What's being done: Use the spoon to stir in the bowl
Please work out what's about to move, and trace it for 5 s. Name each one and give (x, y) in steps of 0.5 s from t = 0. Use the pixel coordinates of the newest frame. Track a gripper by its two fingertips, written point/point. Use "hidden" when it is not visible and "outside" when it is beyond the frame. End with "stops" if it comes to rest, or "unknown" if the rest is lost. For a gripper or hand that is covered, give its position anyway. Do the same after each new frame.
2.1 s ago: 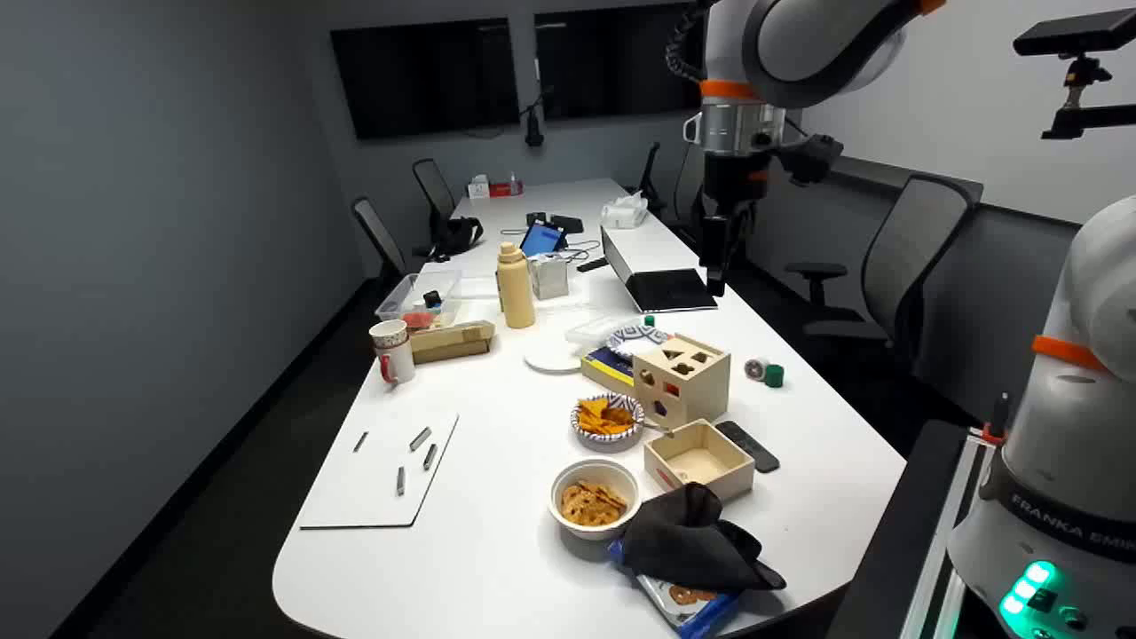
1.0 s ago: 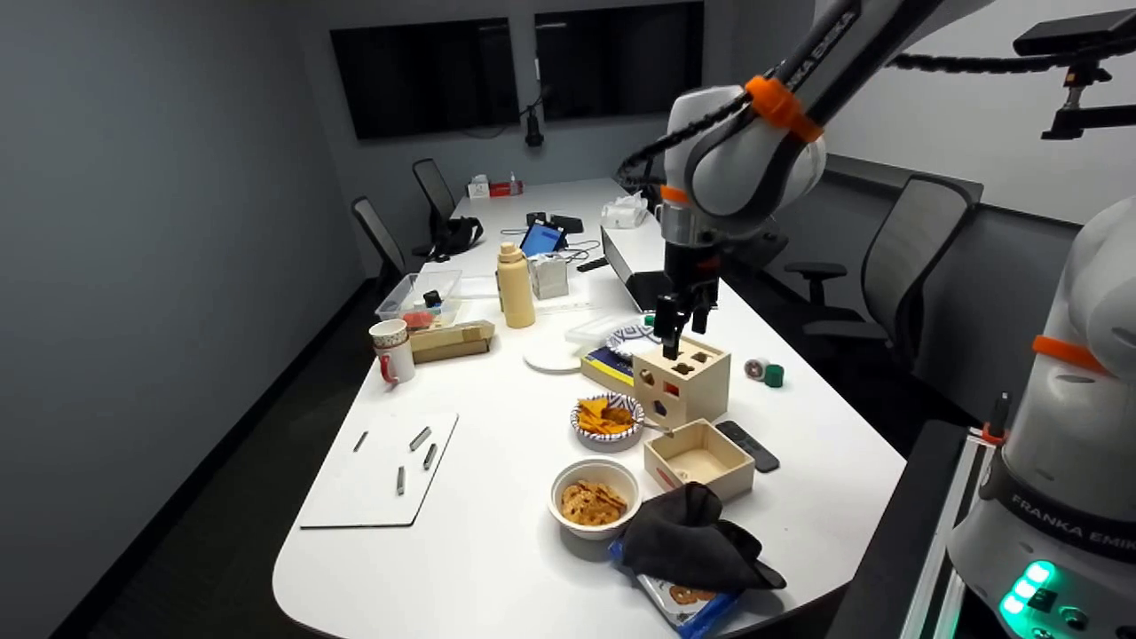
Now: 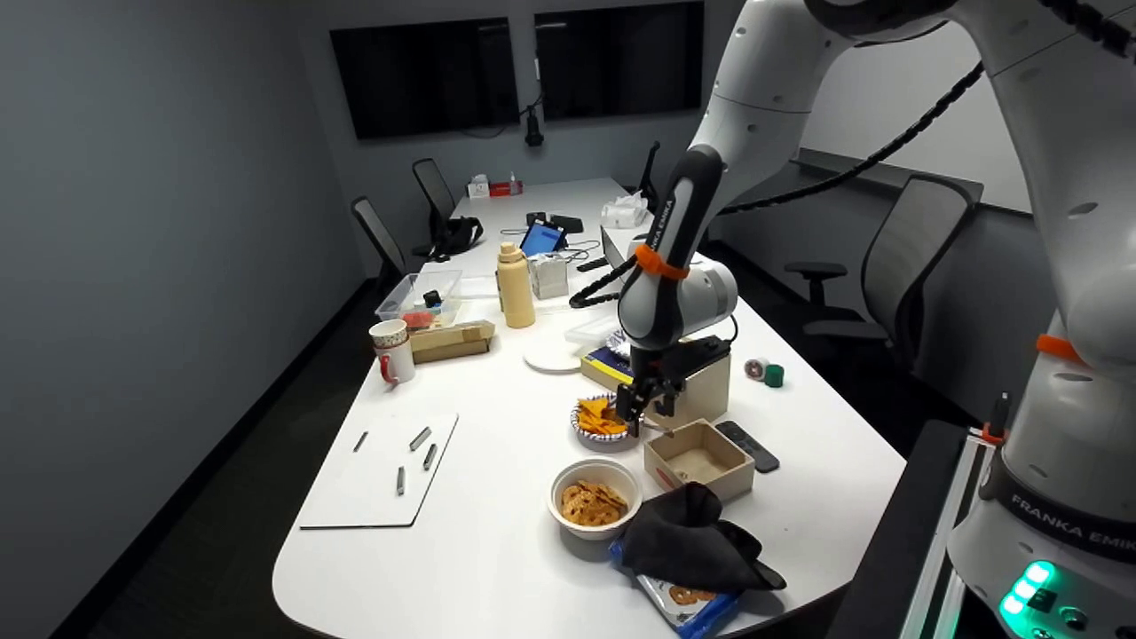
metal spoon: (639, 421) (639, 421) (632, 423) (626, 422) (623, 417) (620, 415) (613, 415) (601, 412) stops
patterned bowl of orange chips: (607, 419) (607, 419) (600, 423) (595, 423) (595, 422) (593, 423) (585, 424) (582, 426) (574, 425) stops
gripper: (666, 414)/(635, 434) (661, 430)/(636, 445) (649, 440)/(644, 443) (644, 439)/(643, 440) (644, 424)/(643, 425) (646, 429)/(644, 430) (635, 431)/(633, 432) (615, 425)/(613, 426) (608, 428)/(607, 429) (621, 426)/(619, 427) (614, 417)/(612, 418)

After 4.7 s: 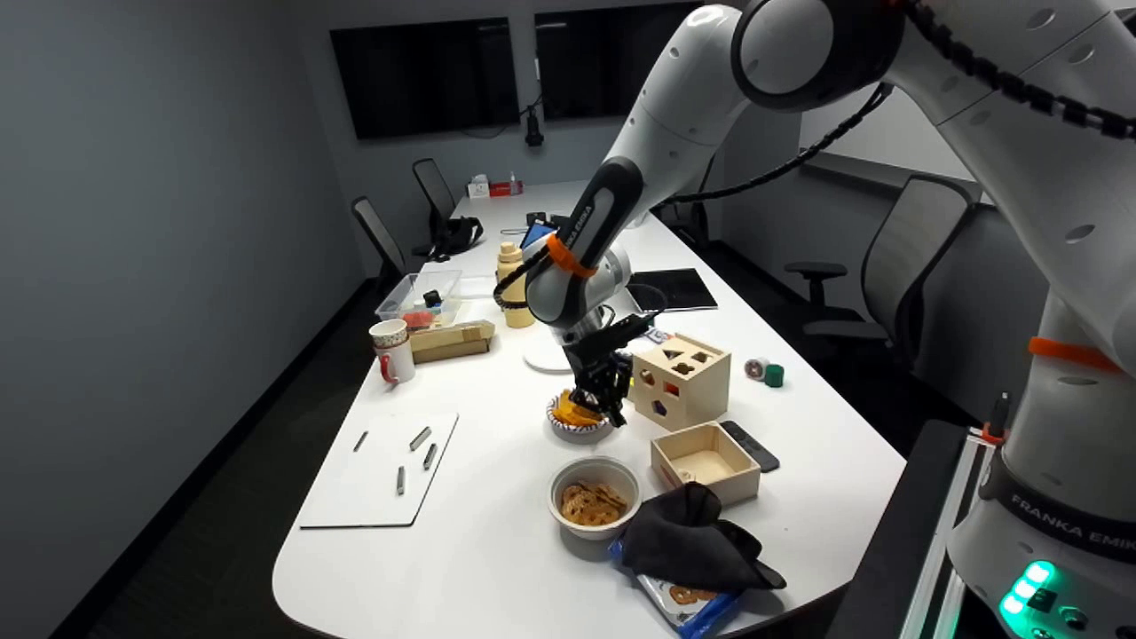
metal spoon: (602, 406) (598, 406) (595, 405) (609, 405) (623, 405) (616, 404) (621, 404) (641, 409) (637, 408) (622, 410) (635, 413)
patterned bowl of orange chips: (580, 417) (578, 417) (575, 417) (594, 421) (612, 424) (606, 426) (597, 428) (604, 434) (609, 435) (598, 438) (601, 444)
gripper: (620, 423)/(619, 424) (611, 416)/(609, 417) (607, 422)/(606, 423) (629, 417)/(627, 418) (641, 414)/(639, 416) (635, 414)/(633, 415) (634, 415)/(633, 415) (663, 403)/(662, 404) (655, 408)/(654, 409) (639, 411)/(638, 412) (653, 407)/(652, 408)

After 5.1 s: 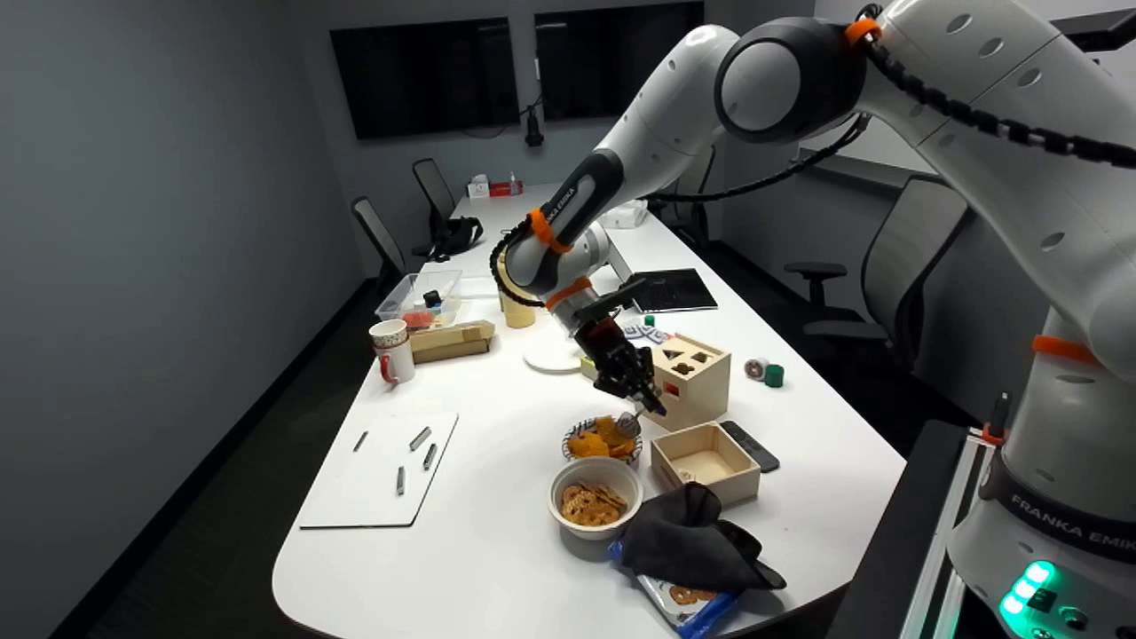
patterned bowl of orange chips: (602, 446) (617, 446) (615, 436) (615, 439) (619, 445) (622, 446) (612, 437) (591, 427) (583, 431) (605, 433) (619, 430)

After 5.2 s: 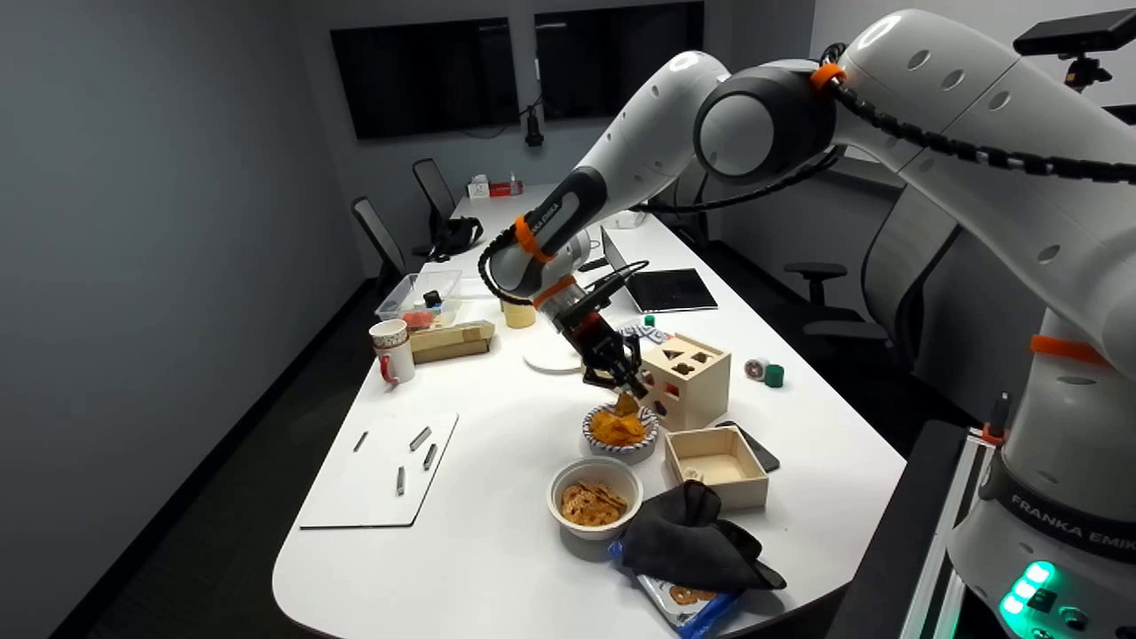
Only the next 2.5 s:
metal spoon: (632, 392) (612, 382) (635, 397) (661, 413) stops
gripper: (647, 393)/(645, 395) (619, 387)/(618, 388) (634, 390)/(632, 391) (682, 426)/(680, 427) (686, 442)/(685, 443) (681, 438)/(679, 439)

